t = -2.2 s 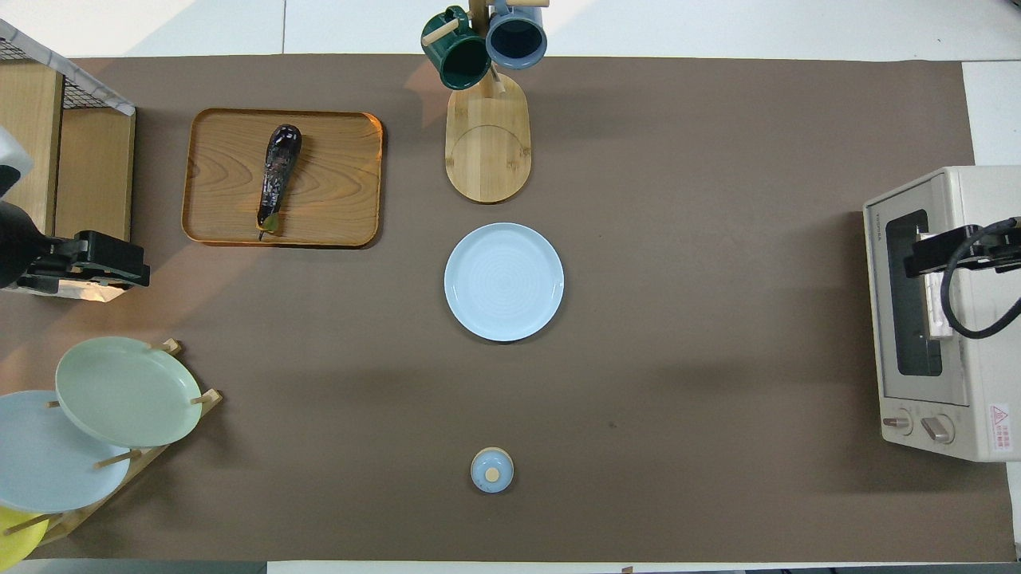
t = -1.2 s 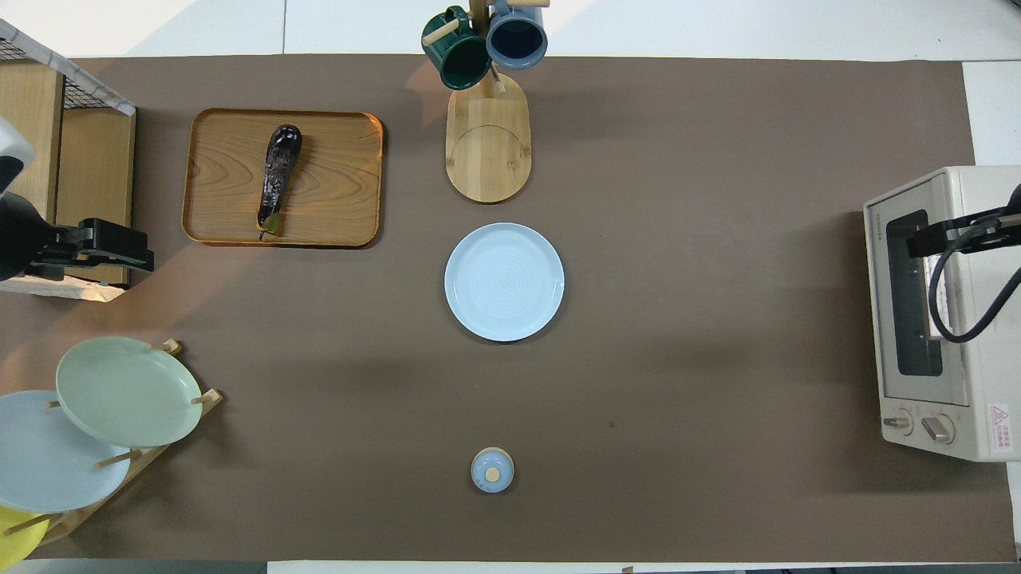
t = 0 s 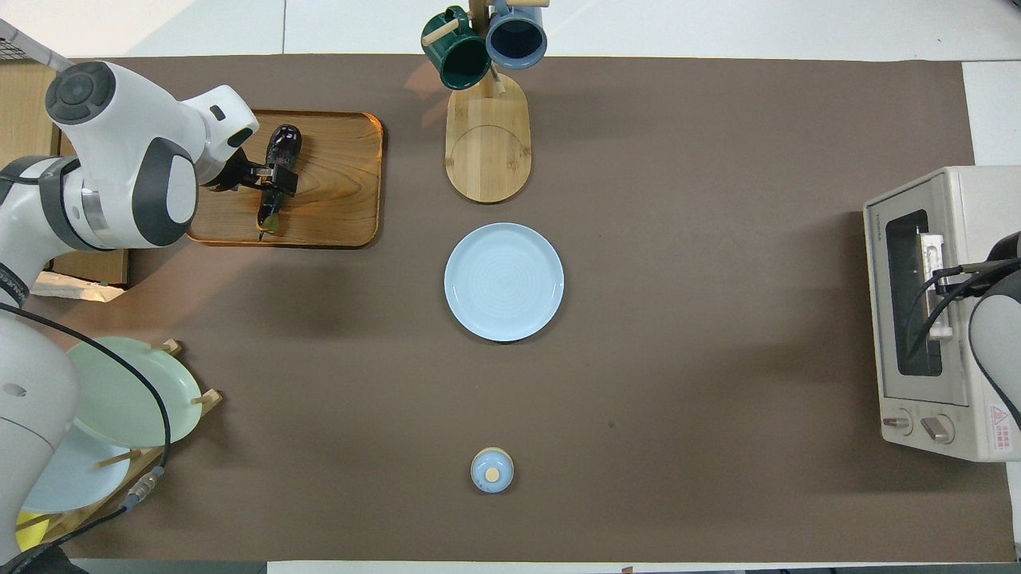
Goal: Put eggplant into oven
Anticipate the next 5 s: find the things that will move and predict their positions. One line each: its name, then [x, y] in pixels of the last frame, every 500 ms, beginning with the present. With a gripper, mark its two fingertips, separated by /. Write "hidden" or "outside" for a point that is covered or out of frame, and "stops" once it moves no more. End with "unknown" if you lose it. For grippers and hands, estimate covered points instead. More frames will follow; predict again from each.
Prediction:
dark purple eggplant: [278, 179] [278, 179] [282, 179] [281, 179] [338, 212] [440, 266] [488, 291] [498, 292] [498, 292] hidden hidden
oven door with glass window: [916, 292] [915, 292] [893, 291] [849, 295] [831, 299] stops
robot's left gripper: [286, 186]/[233, 182] [294, 192]/[248, 186] [288, 193]/[263, 189] [282, 192]/[266, 190] [324, 219]/[305, 217] [454, 279]/[435, 278] [502, 305]/[485, 304] [505, 299]/[466, 299] [357, 242]/[297, 247] [252, 221]/[180, 228] [183, 240]/[101, 247]
robot's right gripper: [958, 290]/[957, 290] [951, 290]/[950, 290] [900, 292]/[900, 293] [799, 293]/[798, 293] [775, 296]/[775, 296] [739, 301]/[739, 301] [786, 298]/[752, 301] [861, 293]/[782, 298] [780, 264]/[706, 268] [558, 267]/[488, 266] [486, 260]/[423, 259]

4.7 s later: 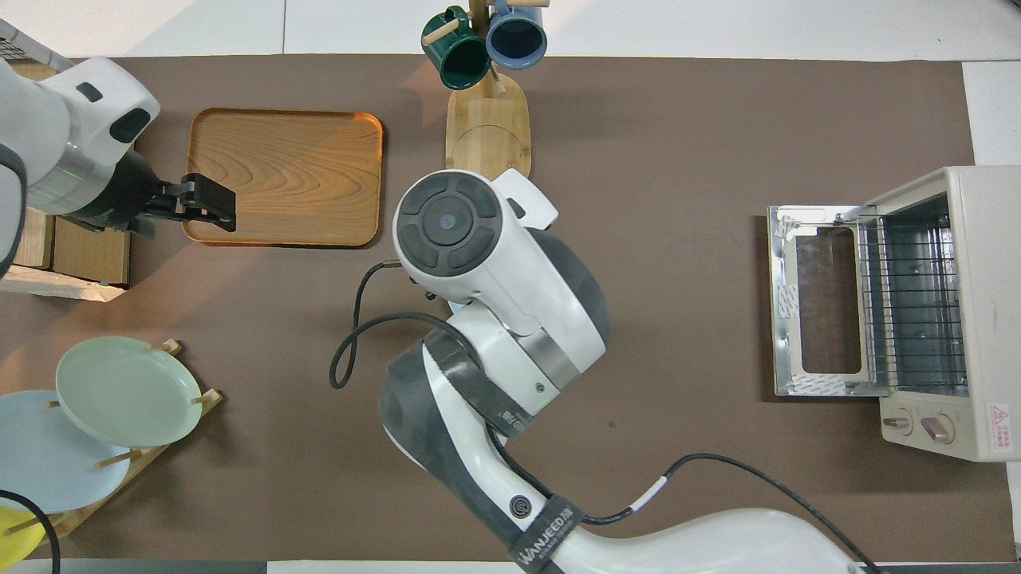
dark purple eggplant: hidden hidden [498, 292] [498, 292] [537, 288] hidden hidden hidden [897, 279] hidden [913, 281]
light blue plate: [504, 282] [504, 282] [504, 282] [504, 282] [540, 289] [717, 259] [861, 270] [899, 287] [903, 293] hidden [922, 300]
robot's left gripper: [227, 220]/[151, 228] [175, 257]/[93, 263] [186, 268]/[107, 272] [177, 258]/[95, 262] [175, 256]/[93, 260] [169, 254]/[86, 257] [163, 255]/[80, 259] [153, 253]/[69, 259] stops
robot's right gripper: [517, 275]/[449, 275] [478, 254]/[417, 253] [459, 294]/[417, 299] [465, 305]/[449, 307] [481, 302]/[480, 303] [626, 255]/[624, 256] [809, 292]/[807, 292] [858, 303]/[856, 303] [855, 305]/[852, 305] [867, 287]/[829, 296] [733, 281]/[732, 281]

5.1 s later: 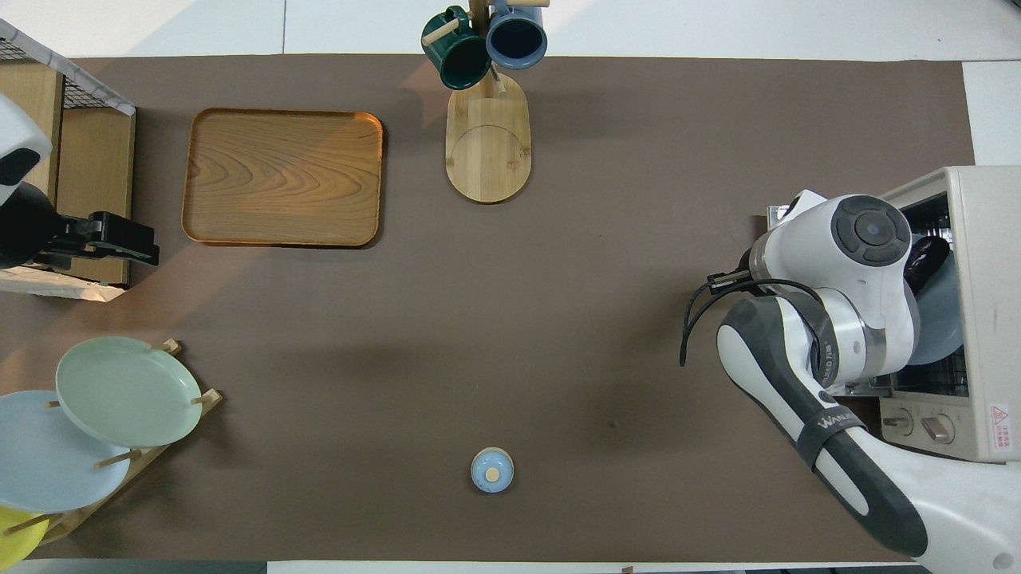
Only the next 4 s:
oven door with glass window: [826, 300] [826, 300] [834, 298] [873, 293] [909, 292] stops
robot's right gripper: [734, 283]/[733, 283] [764, 289]/[763, 289] [771, 290]/[770, 290] [884, 277]/[883, 277] [951, 267]/[913, 284] [961, 258]/[883, 276] [950, 242]/[870, 260] [938, 246]/[857, 261] [960, 247]/[877, 259]

